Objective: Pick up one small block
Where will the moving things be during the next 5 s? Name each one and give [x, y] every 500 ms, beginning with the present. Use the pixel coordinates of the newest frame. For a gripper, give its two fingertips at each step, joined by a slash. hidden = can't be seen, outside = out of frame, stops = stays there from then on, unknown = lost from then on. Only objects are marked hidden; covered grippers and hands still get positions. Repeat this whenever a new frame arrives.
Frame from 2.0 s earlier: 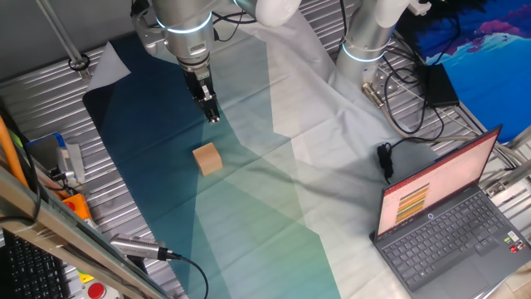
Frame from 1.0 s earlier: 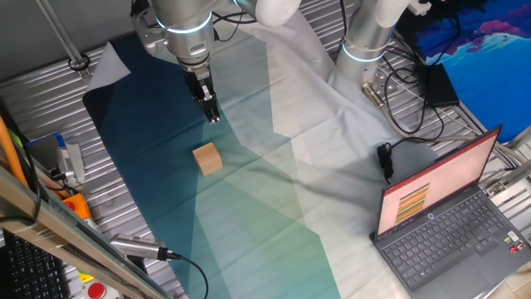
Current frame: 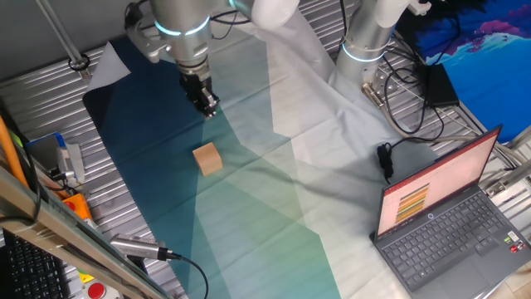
robot gripper: [214, 114]/[205, 115] [206, 114]/[196, 118] [199, 123]/[190, 127] [197, 132]/[188, 132] [205, 120]/[196, 123] [203, 120]/[194, 123] [199, 123]/[191, 125] [198, 129]/[189, 131] [198, 138]/[190, 139] [200, 140]/[192, 141] [204, 137]/[196, 138]

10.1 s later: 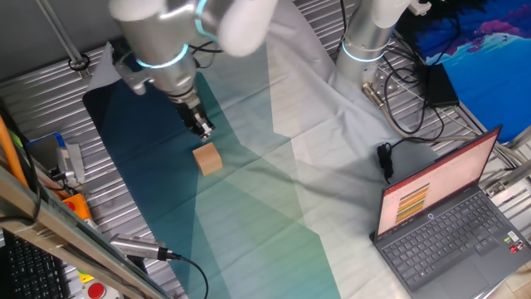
robot gripper: [209, 136]/[201, 135] [210, 137]/[201, 137] [209, 138]/[200, 139] [207, 143]/[199, 139] [210, 146]/[203, 141] [211, 153]/[203, 147] [211, 161]/[203, 153] [212, 166]/[204, 157] stops

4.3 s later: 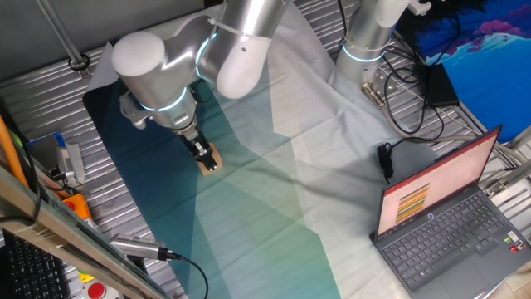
robot gripper: [213, 169]/[205, 160] [213, 168]/[205, 159] [213, 166]/[204, 158] [213, 165]/[204, 157] [213, 165]/[204, 157] [213, 165]/[204, 157] [213, 165]/[204, 157] [213, 165]/[204, 157] [210, 161]/[201, 154] stops

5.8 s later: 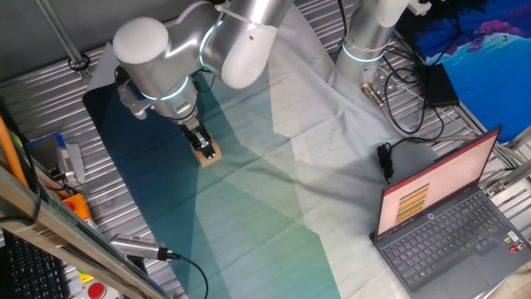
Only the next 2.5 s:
small wooden block: [206, 150] [207, 147] [210, 140] [211, 139] [209, 133] [210, 130]
robot gripper: [212, 157]/[202, 149] [212, 153]/[202, 146] [218, 145]/[206, 139] [219, 144]/[206, 138] [220, 138]/[204, 133] [218, 135]/[205, 130]

